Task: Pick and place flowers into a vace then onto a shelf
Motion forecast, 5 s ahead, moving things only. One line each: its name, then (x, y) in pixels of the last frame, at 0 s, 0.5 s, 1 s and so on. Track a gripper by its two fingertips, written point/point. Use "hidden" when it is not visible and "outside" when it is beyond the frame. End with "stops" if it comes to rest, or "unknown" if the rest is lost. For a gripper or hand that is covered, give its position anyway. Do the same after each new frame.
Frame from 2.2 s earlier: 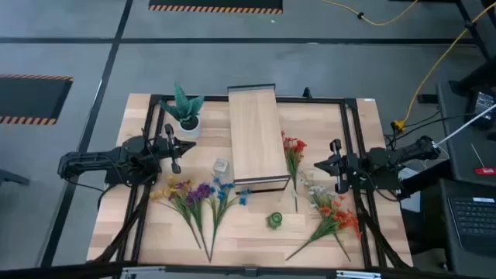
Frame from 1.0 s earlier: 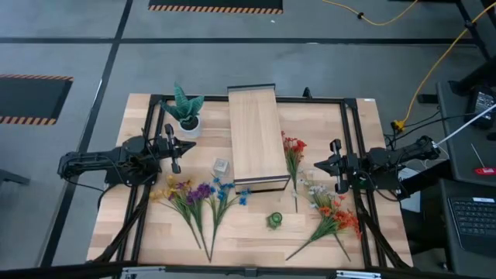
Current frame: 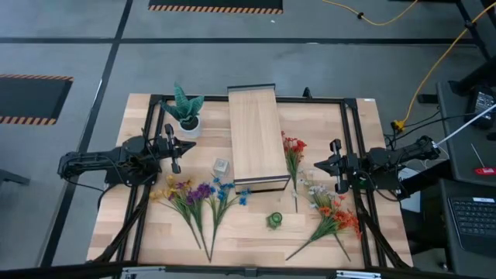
robot's right gripper: (315, 166)/(315, 165) (315, 166)/(315, 165) (315, 166)/(315, 165) (315, 166)/(315, 165) (315, 166)/(315, 165) (315, 166)/(315, 165) (315, 166)/(315, 165) (315, 166)/(315, 165) (314, 163)/(314, 163) (316, 155)/(316, 155) (318, 144)/(318, 144)

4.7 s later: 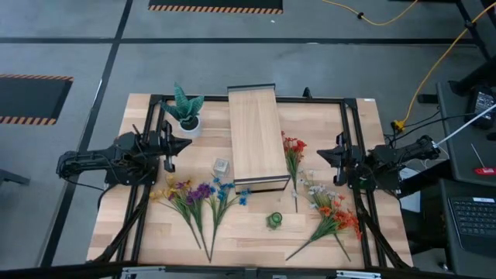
robot's left gripper: (192, 141)/(192, 141) (202, 136)/(202, 137) (209, 121)/(209, 121) stops
robot's right gripper: (318, 152)/(318, 152) (317, 139)/(317, 139) (317, 124)/(317, 123) (308, 136)/(308, 136) (306, 157)/(306, 157) (310, 178)/(310, 178) (314, 207)/(314, 207) (316, 239)/(316, 239) (315, 251)/(315, 251) (311, 246)/(312, 246) (307, 246)/(317, 244)

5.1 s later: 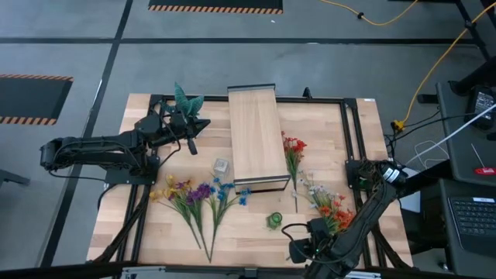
orange flower bunch: (330, 224) (330, 224) (330, 224) (330, 224) (330, 224) (330, 224) (319, 219) (304, 213) stops
white flower bunch: (325, 208) (325, 208) (325, 208) (325, 208) (325, 208) (325, 208) (315, 204) (301, 197) stops
robot's right gripper: (306, 246)/(317, 245) (306, 245)/(319, 244) (306, 244)/(318, 244) (300, 246)/(312, 247) (295, 248)/(307, 249) (297, 249)/(308, 250) (297, 248)/(304, 249) (300, 248)/(301, 248) (299, 248)/(303, 248) (295, 243)/(302, 243) (294, 234)/(301, 234)

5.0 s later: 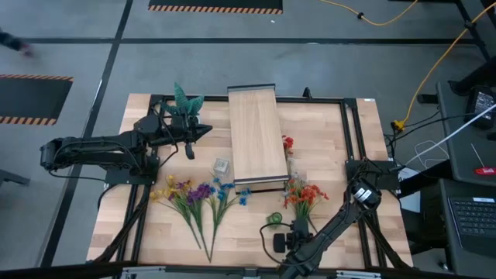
orange flower bunch: (304, 212) (304, 210) (304, 208) (303, 206) (297, 202) (292, 198) (283, 197) (269, 189) (255, 166) (267, 160) (296, 159)
robot's right gripper: (294, 234)/(301, 234) (295, 228)/(302, 228) (301, 228)/(301, 228) (306, 225)/(307, 226) (298, 227)/(299, 227) (283, 208)/(284, 208) (283, 221)/(283, 221) (270, 214)/(270, 213) (266, 192)/(267, 192) (280, 185)/(280, 185) (305, 179)/(305, 179)

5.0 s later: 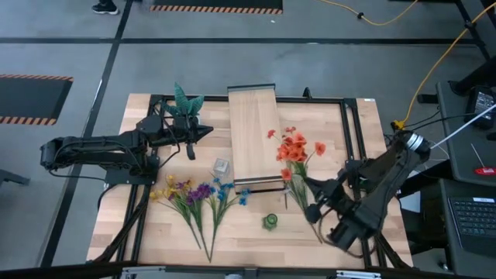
orange flower bunch: (296, 159) (298, 175) (295, 186) (289, 194) (282, 201) (277, 208) (276, 210) (270, 215) (267, 218) (267, 220) (269, 224)
robot's left gripper: (214, 128)/(214, 128) (216, 128)/(216, 128) (217, 145)/(217, 146) (214, 150)/(214, 150) (213, 154)/(213, 154) stops
robot's right gripper: (305, 179)/(305, 179) (313, 193)/(313, 193) (299, 209)/(299, 209) (289, 206)/(289, 206) (284, 205)/(284, 205) (273, 213)/(273, 213) (273, 216)/(273, 216) (268, 219)/(268, 219) (267, 220)/(267, 220) (268, 224)/(268, 224) (269, 225)/(269, 223)

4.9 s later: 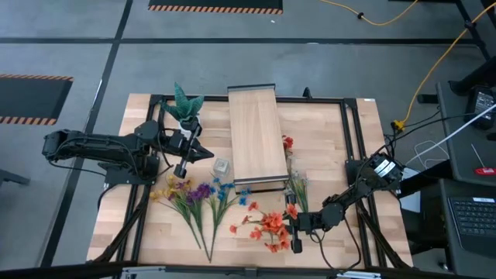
orange flower bunch: (270, 224) (268, 223) (265, 222) (261, 222) stops
robot's right gripper: (269, 225)/(269, 223) (269, 225)/(268, 221) (269, 228)/(268, 218) (273, 218)/(275, 209) (281, 218)/(283, 208) (281, 218)/(283, 209) (286, 205)/(290, 196) (303, 188)/(308, 180) (299, 184)/(304, 177) (305, 147)/(308, 145) (316, 171)/(316, 171)

